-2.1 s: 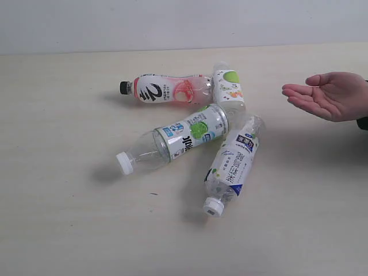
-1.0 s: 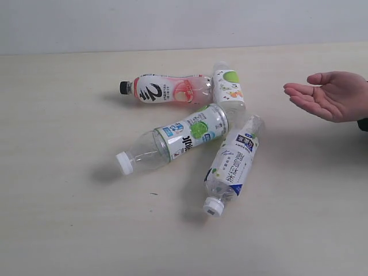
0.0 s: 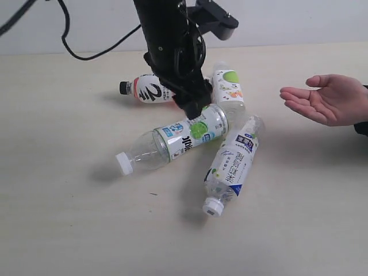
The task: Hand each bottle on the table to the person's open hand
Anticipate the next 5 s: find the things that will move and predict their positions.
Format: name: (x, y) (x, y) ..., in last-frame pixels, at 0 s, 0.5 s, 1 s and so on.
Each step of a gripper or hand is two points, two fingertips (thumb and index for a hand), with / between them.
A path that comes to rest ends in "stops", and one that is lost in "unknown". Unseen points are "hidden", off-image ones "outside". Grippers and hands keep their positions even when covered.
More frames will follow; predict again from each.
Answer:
clear bottle with lime label: (175, 140) (175, 140) (175, 140) (174, 140) (172, 141) (170, 133) (198, 99) (307, 80) (316, 92) (314, 101) (317, 102)
person's hand: (306, 82)/(281, 90) (307, 85)/(281, 95) (306, 87)/(280, 98) (305, 87)/(279, 98) (303, 87)/(277, 98) (300, 91)/(273, 102) (297, 89)/(270, 99) (295, 88)/(267, 99) (299, 92)/(270, 105) (302, 94)/(274, 110) (302, 94)/(274, 110)
robot's left gripper: (177, 85)/(197, 118) (171, 107)/(187, 140) (173, 110)/(191, 143) (173, 122)/(189, 154) (175, 129)/(187, 155) (168, 122)/(181, 147) (177, 97)/(204, 115) (320, 75)/(367, 51) (315, 107)/(351, 85) (312, 116)/(350, 95) (308, 119)/(357, 94)

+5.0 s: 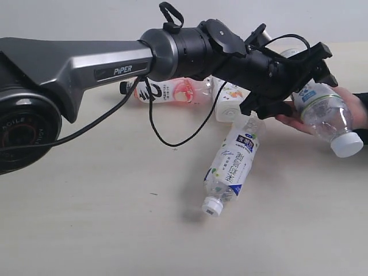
clear bottle with lime label: (317, 102) (324, 98) (336, 85) (344, 76) hidden hidden hidden hidden hidden hidden hidden
person's hand: (302, 94)/(274, 110) (303, 90)/(274, 100) (314, 80)/(295, 87) (333, 67)/(313, 76) outside outside outside outside (283, 82)/(253, 92) (284, 80)/(255, 88) (287, 73)/(259, 78)
robot's left gripper: (308, 119)/(357, 94) (289, 96)/(343, 77) (263, 88)/(263, 88) (197, 96)/(197, 96) (162, 105)/(162, 105) (148, 132)/(149, 132) (148, 126)/(148, 127) (148, 127)/(148, 127) (148, 127)/(148, 127) (179, 103)/(180, 103) (224, 135)/(225, 135)

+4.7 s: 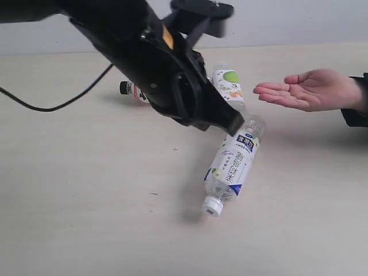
clear bottle with white and blue label: (234, 163) (234, 163) (234, 163) (234, 163) (234, 163) (234, 163) (234, 163) (234, 163) (234, 163) (234, 162) (244, 154)
person's hand: (285, 79)/(256, 86) (289, 70)/(260, 73) (292, 70)/(262, 74) (289, 71)/(260, 75) (288, 72)/(260, 77) (287, 73)/(260, 78) (287, 74)/(259, 79) stops
robot's left gripper: (209, 129)/(210, 129) (234, 130)/(234, 130) (224, 118)/(249, 138) (218, 114)/(255, 143) (218, 114)/(256, 143) (214, 117)/(251, 147) (220, 109)/(261, 137) (223, 144)/(258, 173) (220, 154)/(258, 185) (221, 165)/(249, 189) (214, 166)/(243, 190)

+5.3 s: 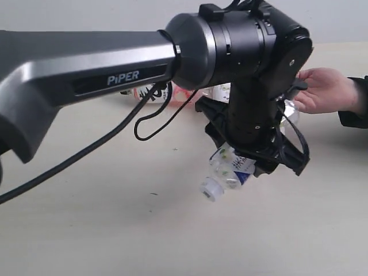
clear bottle with white and blue label: (251, 148) (302, 123) (311, 103) (319, 83) (310, 84) (305, 95) (303, 99) (301, 100) (332, 93) hidden hidden
person's hand: (290, 75)/(263, 81) (296, 81)/(267, 87) (293, 85)/(264, 94) (289, 89)/(261, 100) (289, 93)/(260, 106) (290, 95)/(264, 109) (290, 93)/(264, 108) (290, 91)/(264, 106) (322, 75)/(304, 85) outside outside
robot's left gripper: (230, 153)/(263, 179) (271, 133)/(319, 161) (358, 91)/outside (330, 103)/outside (311, 112)/(353, 93) (308, 126)/(348, 107) (304, 129)/(353, 108) (298, 136)/(361, 116) (273, 109)/(339, 102) (205, 122)/(205, 122) (107, 157)/(107, 157)

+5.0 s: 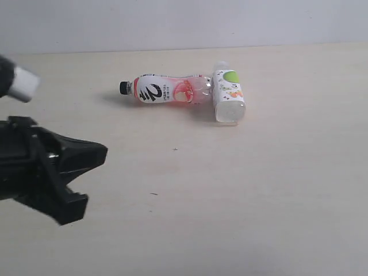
person's hand: outside outside outside outside outside (302, 78)/(282, 82) (287, 93)/(265, 98) (284, 97)/(261, 102) (282, 99)/(259, 105) (280, 101)/(258, 107) (279, 102)/(257, 109)
robot's left gripper: (102, 157)/(103, 157) (61, 146)/(62, 146) (61, 151)/(62, 152) (62, 152)/(62, 153) (62, 152)/(62, 153) (61, 144)/(61, 145) outside outside outside (18, 130)/(18, 130) (21, 131)/(21, 131)

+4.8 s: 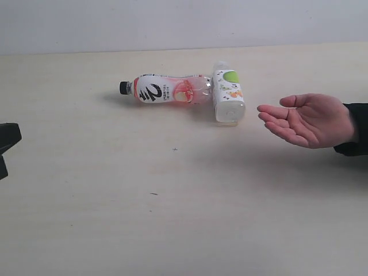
person's hand: (280, 102)/(258, 108) (279, 102)/(256, 109) (277, 104)/(253, 111) (278, 106)/(254, 114) (279, 109)/(254, 118) (279, 112)/(254, 122) (280, 114)/(254, 122) (280, 117)/(253, 127) (279, 118)/(253, 127) stops
robot's right gripper: outside outside outside outside outside outside (306, 33)/(306, 33) (230, 64)/(237, 63) (214, 81)/(253, 76) (209, 91)/(246, 86) (214, 96)/(248, 90)

